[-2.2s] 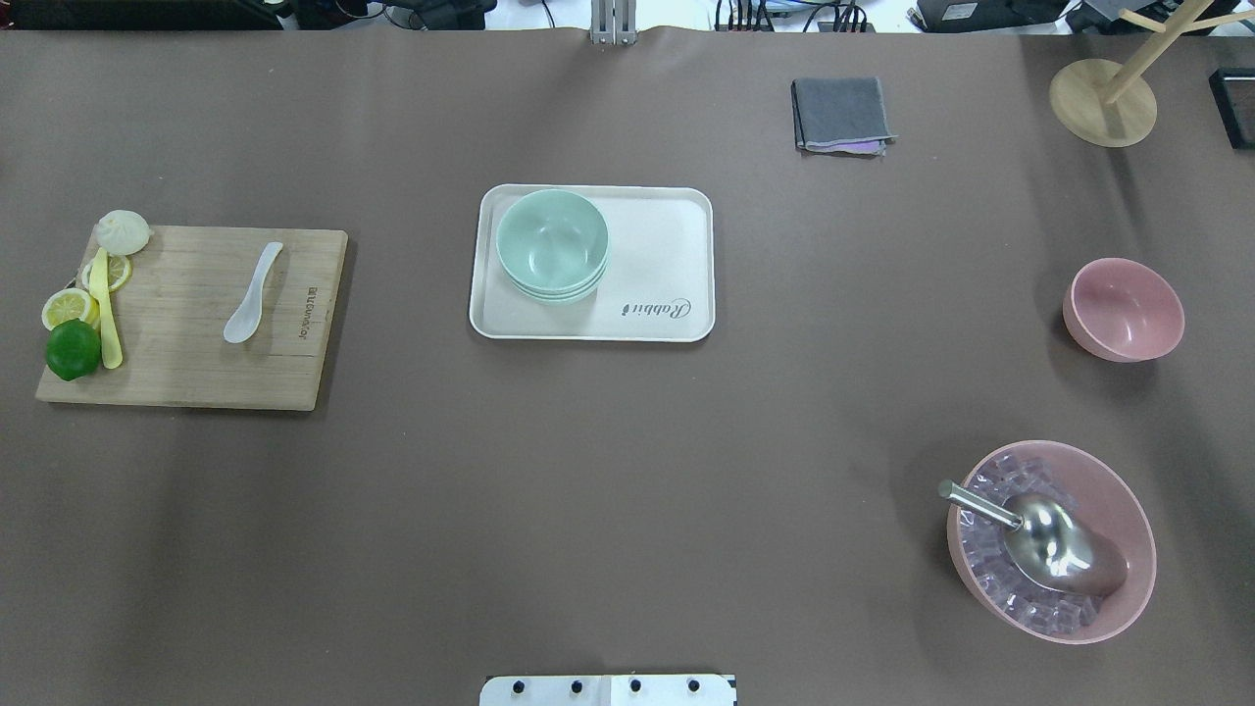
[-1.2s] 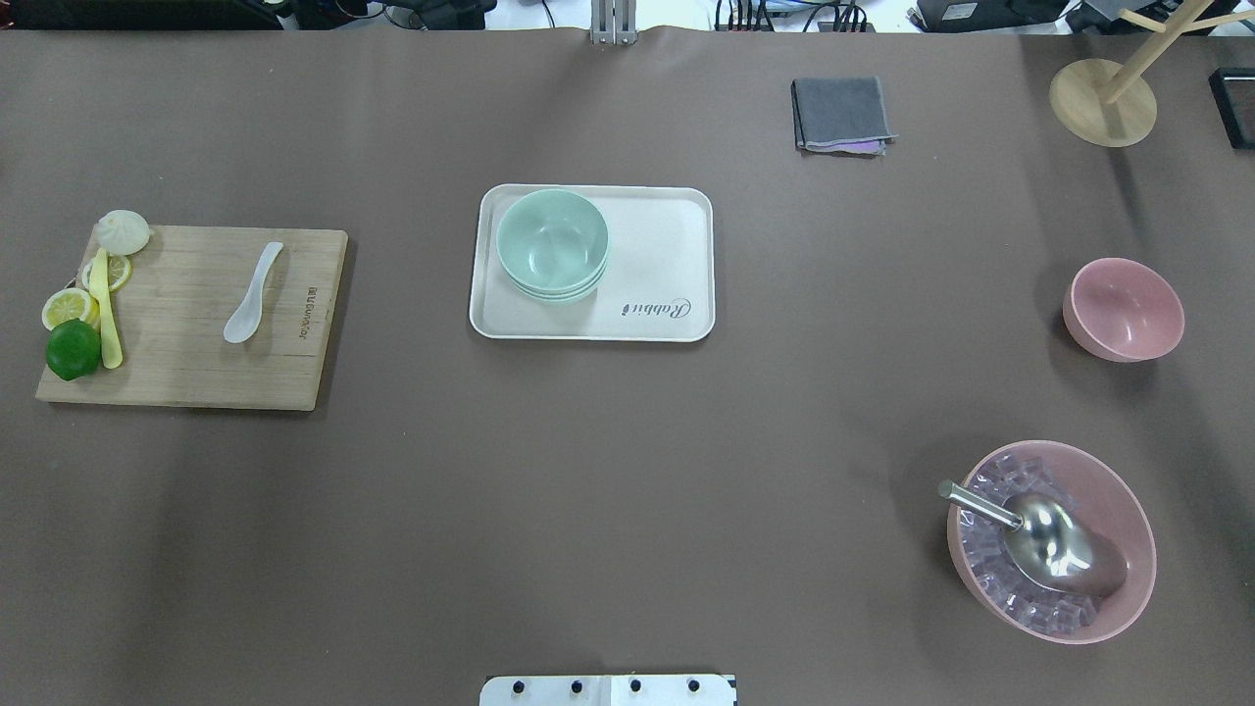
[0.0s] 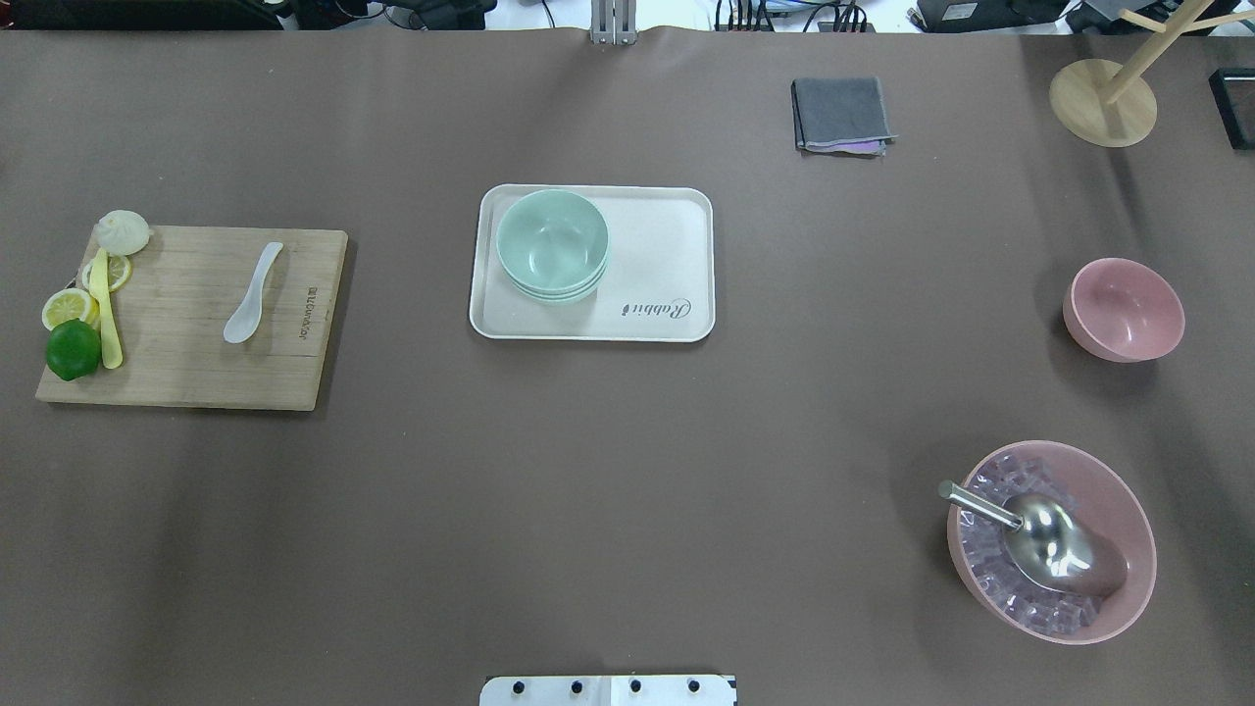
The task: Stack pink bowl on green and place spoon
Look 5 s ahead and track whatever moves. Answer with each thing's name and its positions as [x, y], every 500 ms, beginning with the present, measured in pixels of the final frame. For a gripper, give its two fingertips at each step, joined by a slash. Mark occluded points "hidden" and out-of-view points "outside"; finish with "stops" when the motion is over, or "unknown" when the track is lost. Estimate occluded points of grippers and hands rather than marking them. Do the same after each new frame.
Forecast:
small pink bowl: [1124, 310] [1124, 310] [1124, 310] [1113, 309] [1039, 273] [824, 205] [631, 228] [554, 248] stops
robot's left gripper: outside outside outside outside outside [103, 218]/[176, 220] [174, 242]/[237, 249] [192, 253]/[254, 261] [204, 249]/[264, 258] [216, 255]/[273, 264] [244, 268]/[273, 273]
robot's right gripper: outside [1150, 312]/[1222, 307] [1148, 329]/[1199, 327] [1168, 334]/[1176, 333] [1094, 270]/[1098, 271] [865, 209]/[868, 210] [680, 260]/[684, 261] [607, 270]/[611, 272] [602, 261]/[606, 262] [598, 255]/[603, 257] [576, 237]/[621, 254]

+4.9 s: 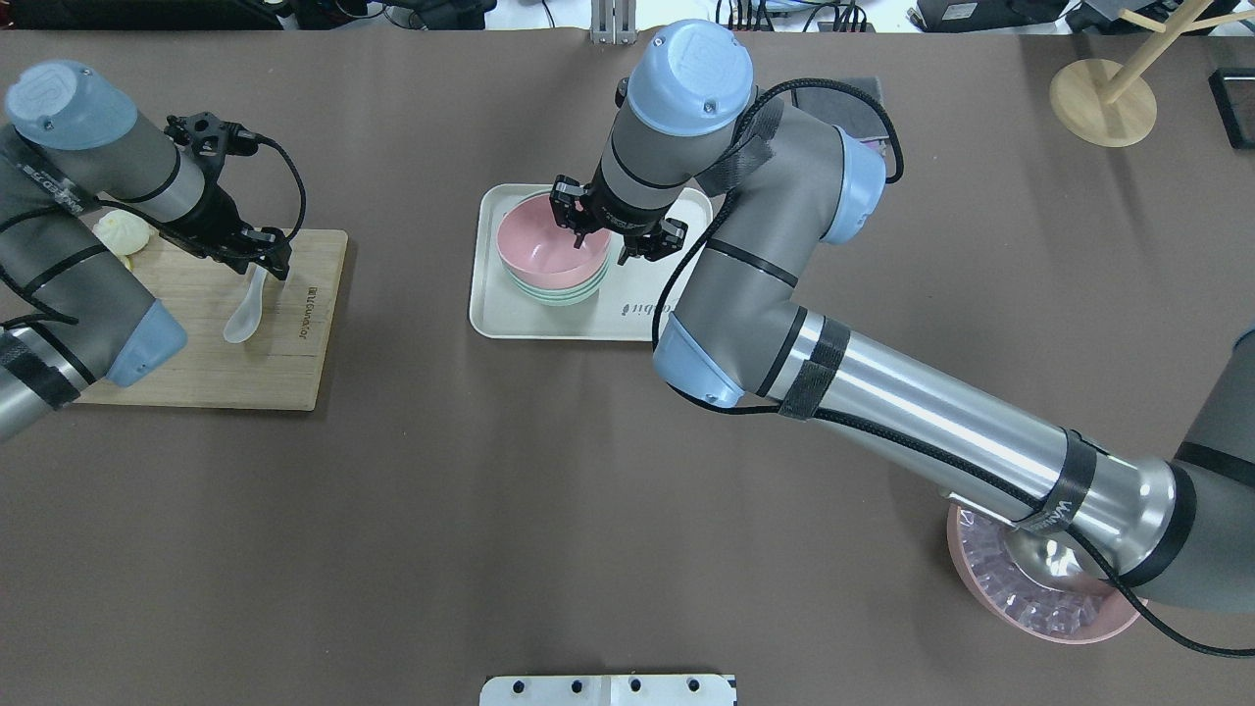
white ceramic spoon: [251, 296] [262, 302] [376, 256] [497, 208] [518, 211] [540, 214] [555, 216] stops
robot's left gripper: [233, 264]/[277, 272] [265, 271]/[276, 273] [368, 210]/[380, 210] [493, 178]/[505, 176] [529, 176]/[541, 175] [510, 198]/[557, 195] [326, 219]/[393, 225] [50, 229]/[115, 253] outside outside outside
robot's right gripper: [582, 244]/[616, 257] [574, 210]/[646, 240] [726, 198]/[798, 222] [871, 206]/[942, 220] [903, 210]/[974, 222] [919, 212]/[990, 225] [990, 209]/[1063, 215] [1153, 220]/[1225, 211] [1225, 237]/outside [1228, 241]/outside [1251, 265]/outside

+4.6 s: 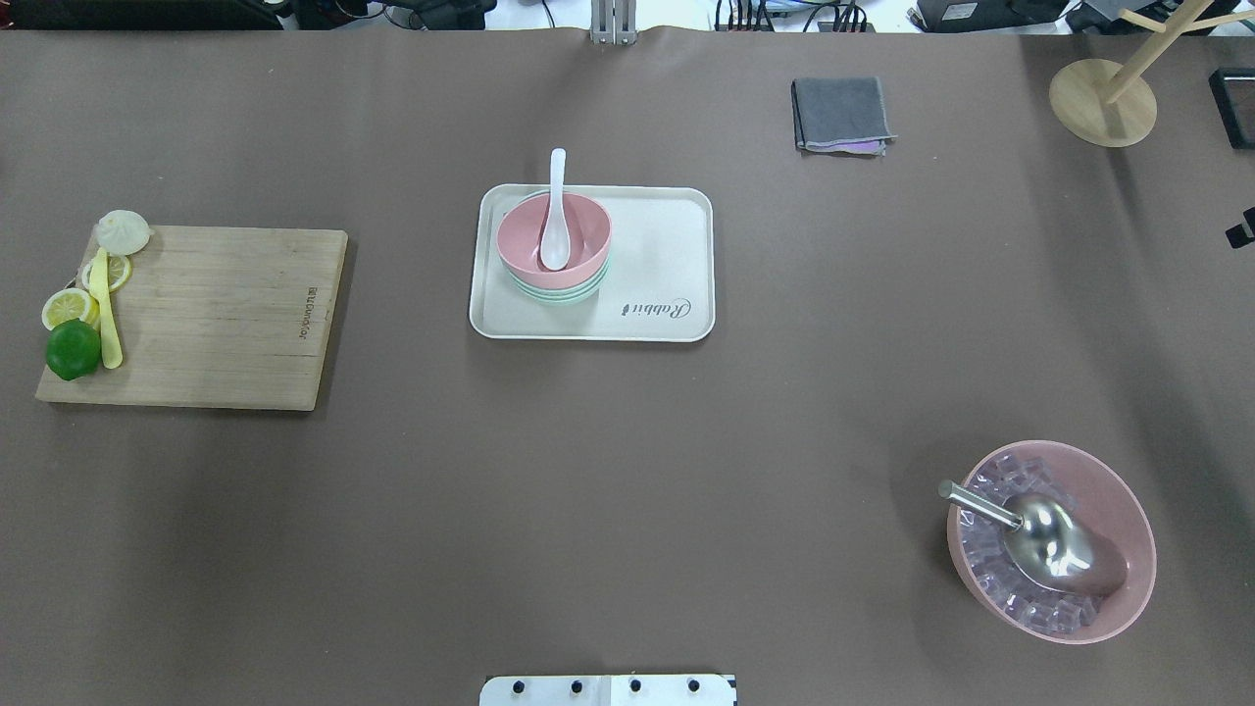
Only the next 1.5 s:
robot's right gripper: [1229, 243]/outside outside outside outside

